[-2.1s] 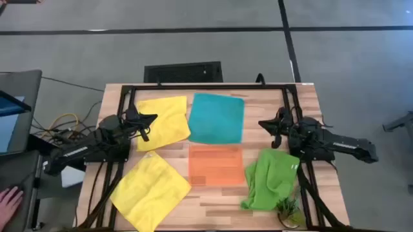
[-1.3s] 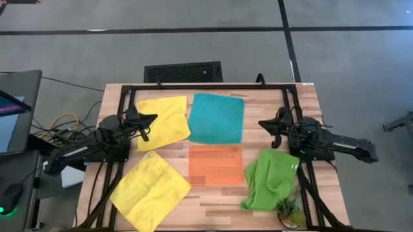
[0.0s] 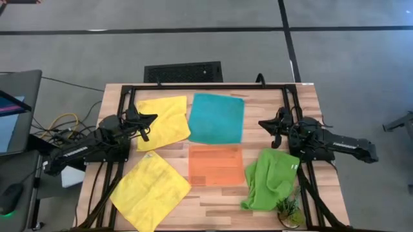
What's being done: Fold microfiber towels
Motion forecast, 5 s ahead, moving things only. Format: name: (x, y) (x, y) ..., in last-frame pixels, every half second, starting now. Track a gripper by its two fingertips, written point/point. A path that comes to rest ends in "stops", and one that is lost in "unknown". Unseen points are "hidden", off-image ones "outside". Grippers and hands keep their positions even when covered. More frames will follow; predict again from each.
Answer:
robot's left gripper: (158, 116)/(158, 116) (156, 111)/(156, 111) (154, 105)/(154, 105) (166, 96)/(166, 96) (170, 94)/(170, 94) (170, 93)/(170, 93) (175, 99)/(175, 99) (182, 92)/(182, 92) stops
robot's right gripper: (258, 123)/(258, 122) (258, 122)/(259, 120) (268, 112)/(269, 110) (267, 104)/(268, 103) (265, 100)/(266, 99) (252, 102)/(252, 102) (242, 101)/(242, 101) (234, 102)/(237, 101) (237, 100)/(242, 98) (239, 103)/(243, 102) (241, 100)/(245, 99)

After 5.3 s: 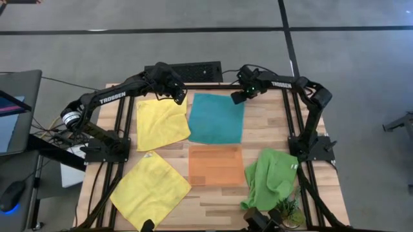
robot's left gripper: (183, 91)/(183, 91) (183, 91)/(183, 91) (183, 91)/(183, 91) (183, 91)/(183, 91) (183, 91)/(183, 91) (182, 89)/(182, 89) (181, 92)/(181, 92) (180, 91)/(184, 93) (190, 96)/(193, 98) stops
robot's right gripper: (241, 99)/(246, 97) (241, 99)/(245, 97) (241, 101)/(246, 99) (240, 100)/(244, 98) (240, 104)/(244, 102) (240, 99)/(240, 99) (229, 98)/(229, 98) (225, 96)/(225, 96) (222, 94)/(222, 94) (220, 91)/(220, 91) (219, 91)/(219, 91)

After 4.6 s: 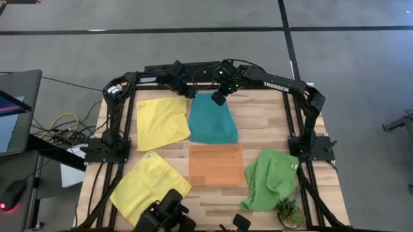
teal microfiber towel: (212, 119) (212, 119) (212, 119) (212, 119) (212, 119) (212, 119) (212, 119) (212, 119) (214, 116) (217, 113) (219, 112)
robot's right gripper: (219, 91)/(219, 91) (219, 91)/(219, 90) (219, 90)/(219, 90) (219, 90)/(219, 90) (219, 90)/(219, 90) (220, 89)/(220, 89) (220, 89)/(220, 89) (220, 89)/(220, 89) (225, 89)/(225, 89) (232, 88)/(232, 88) (242, 83)/(242, 83)

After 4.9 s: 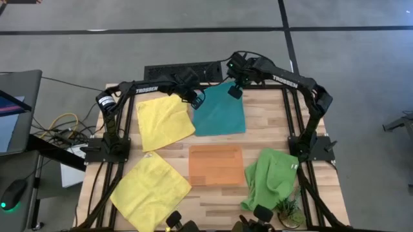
teal microfiber towel: (219, 111) (220, 115) (220, 118) (220, 120) stops
robot's left gripper: (196, 98)/(196, 98) (197, 106)/(197, 106) (196, 115)/(196, 115) (194, 122)/(194, 122) (194, 124)/(194, 125) (193, 122)/(195, 127) (195, 115)/(198, 120) (192, 110)/(195, 114) (193, 112)/(196, 115) (194, 115)/(196, 117) (198, 111)/(198, 111)
robot's right gripper: (240, 82)/(240, 82) (244, 93)/(244, 93) (243, 105)/(243, 105) (246, 117)/(246, 117) (244, 119)/(245, 117) (243, 119)/(244, 114) (242, 115)/(244, 110) (239, 115)/(241, 110) stops

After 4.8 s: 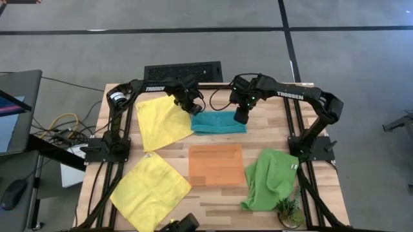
robot's left gripper: (195, 115)/(195, 115) (202, 105)/(202, 105) (207, 100)/(207, 100) (205, 100)/(205, 100) (204, 99)/(204, 99) (204, 99)/(204, 99) (204, 99)/(204, 99) (204, 99)/(204, 99) (206, 100)/(206, 100) stops
robot's right gripper: (238, 114)/(240, 110) (238, 114)/(240, 110) (237, 113)/(238, 108) (232, 113)/(233, 109) (231, 117)/(232, 113) (233, 121)/(235, 116) (236, 120)/(238, 116) (241, 122)/(243, 118) (245, 124)/(247, 120) (249, 127)/(251, 123) (252, 127)/(254, 123)

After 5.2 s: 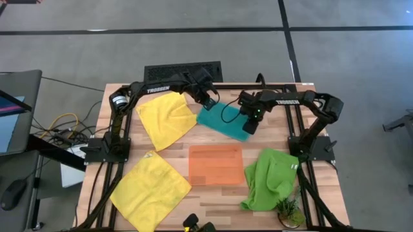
robot's left gripper: (208, 101)/(208, 101) (209, 101)/(209, 101) (216, 104)/(216, 104) (224, 101)/(224, 101) (226, 103)/(226, 103) (215, 99)/(215, 99) (213, 100)/(213, 100) stops
robot's right gripper: (251, 125)/(253, 121) (246, 116)/(249, 112) (248, 109)/(251, 105) (250, 108)/(253, 103) (252, 109)/(254, 104) (251, 111)/(252, 106) (248, 114)/(250, 111) (250, 116)/(253, 113) (250, 117)/(252, 114) (251, 116)/(251, 116) (247, 118)/(247, 118)

